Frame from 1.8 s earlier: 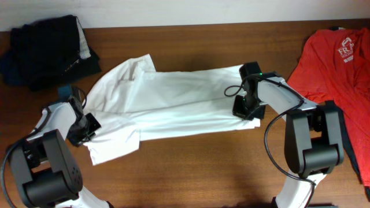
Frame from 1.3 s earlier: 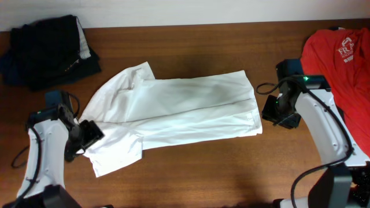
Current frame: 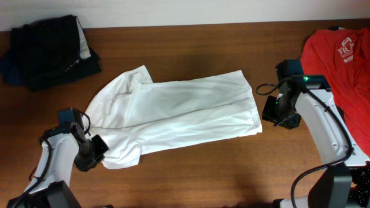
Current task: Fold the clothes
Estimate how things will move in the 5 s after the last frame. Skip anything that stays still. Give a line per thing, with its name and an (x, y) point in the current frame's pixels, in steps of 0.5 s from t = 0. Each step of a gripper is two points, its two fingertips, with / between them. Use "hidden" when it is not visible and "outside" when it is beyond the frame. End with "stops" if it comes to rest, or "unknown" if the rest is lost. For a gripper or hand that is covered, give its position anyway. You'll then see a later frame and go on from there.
robot's left gripper: (103, 160)/(103, 160) (108, 139)/(108, 139) (106, 117)/(106, 117) (98, 93)/(98, 93) (94, 82)/(112, 73) (93, 50)/(120, 50) (104, 70)/(127, 73) (114, 74)/(121, 75) (118, 74)/(118, 74) stops
robot's right gripper: (267, 119)/(279, 124) (267, 119)/(279, 124) (267, 119)/(279, 124) (267, 119)/(279, 124) (266, 119)/(279, 124) (231, 112)/(255, 116) (228, 113)/(254, 117) (227, 111)/(254, 115) (231, 67)/(260, 66) (226, 70)/(250, 69) (230, 74)/(239, 73)

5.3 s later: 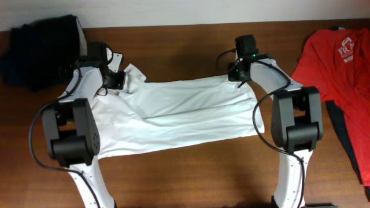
white t-shirt: (165, 115) (176, 114) (178, 118) (185, 123) (188, 122) (189, 123) (189, 127) (188, 128) (188, 128) (188, 128) (189, 131)
robot's left gripper: (119, 81)/(119, 81) (114, 75)/(114, 75) (113, 92)/(113, 92) (113, 107)/(113, 107) (117, 114)/(117, 114) (117, 117)/(117, 117) (116, 128)/(116, 128) (116, 129)/(116, 129) (116, 129)/(116, 129) (120, 122)/(120, 122) (118, 131)/(118, 131)
robot's right gripper: (239, 75)/(240, 75) (254, 79)/(254, 79) (259, 85)/(259, 85) (273, 94)/(274, 94) (271, 82)/(273, 82) (275, 88)/(276, 88) (281, 96)/(281, 96) (266, 85)/(282, 88) (262, 96)/(269, 98) (273, 97)/(276, 98) (284, 108)/(284, 108)

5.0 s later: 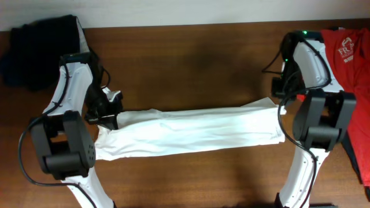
robot's left gripper: (118, 131)/(118, 131) (110, 147)/(127, 144) (109, 122)/(131, 119) (136, 111)/(153, 116) (148, 111)/(163, 118) (158, 116)/(158, 116) (153, 114)/(168, 116) (160, 118)/(160, 118) (154, 124)/(154, 124) (150, 110)/(170, 113) (159, 116)/(159, 116)
robot's right gripper: (284, 108)/(284, 108) (282, 110)/(303, 114) (276, 107)/(304, 113) (276, 106)/(303, 112) stops

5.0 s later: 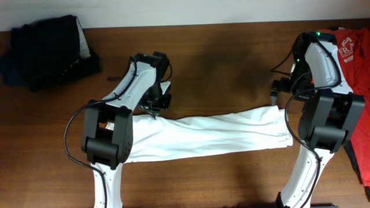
white t-shirt: (192, 136) (192, 136) (192, 136) (192, 136) (171, 135) (164, 133) (165, 133) (167, 132) (172, 131) (181, 131) (172, 133)
robot's left gripper: (159, 116)/(159, 116) (157, 128)/(157, 128) (159, 140)/(165, 142) (149, 132)/(153, 132) (125, 136)/(128, 134) (116, 135)/(119, 134) (88, 112)/(107, 106) (94, 105)/(122, 99) (94, 105)/(122, 99) stops
robot's right gripper: (274, 106)/(301, 112) (274, 106)/(301, 113) (274, 107)/(302, 114) (274, 95)/(304, 104) (260, 121)/(263, 122) (228, 121)/(228, 121) (257, 95)/(279, 103) (237, 111)/(252, 117) (271, 117)/(271, 117) (230, 108)/(230, 108) (184, 122)/(191, 122)

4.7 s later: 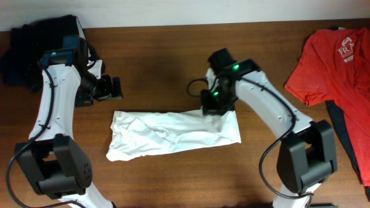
white t-shirt: (172, 133) (172, 133) (172, 133) (172, 133) (172, 133) (172, 132) (172, 131) (164, 127) (153, 121) (157, 120) (158, 120)
robot's left gripper: (95, 103)/(122, 96) (95, 102)/(122, 96) (95, 102)/(122, 96) (95, 103)/(122, 96) (95, 104)/(122, 97) (99, 138)/(118, 124) (119, 140)/(133, 131) (106, 113)/(106, 113) (154, 111)/(158, 112) (137, 98)/(153, 97) (106, 103)/(123, 98)
robot's right gripper: (203, 114)/(203, 114) (202, 111)/(219, 111) (185, 143)/(187, 143) (204, 125)/(205, 125) (181, 141)/(182, 141) (242, 91)/(269, 98) (242, 93)/(268, 98) (241, 95)/(268, 101) (239, 101)/(265, 107) (226, 102)/(248, 107) (164, 138)/(178, 131)

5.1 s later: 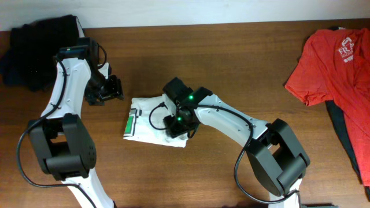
white t-shirt: (158, 120) (179, 122) (179, 122) (163, 105) (138, 75) (108, 50) (97, 51) (42, 52) (46, 49) stops
robot's left gripper: (106, 103)/(123, 98) (106, 103)/(123, 98) (102, 115)/(129, 107) (146, 136)/(164, 129) (154, 122)/(154, 122) (93, 51)/(94, 51) (76, 44)/(76, 44) (28, 81)/(35, 70) (3, 29)/(9, 25) (19, 66)/(22, 65) (32, 31)/(35, 30)
robot's right gripper: (167, 135)/(175, 131) (202, 127)/(208, 126) (259, 106)/(284, 116) (276, 103)/(300, 116) stops

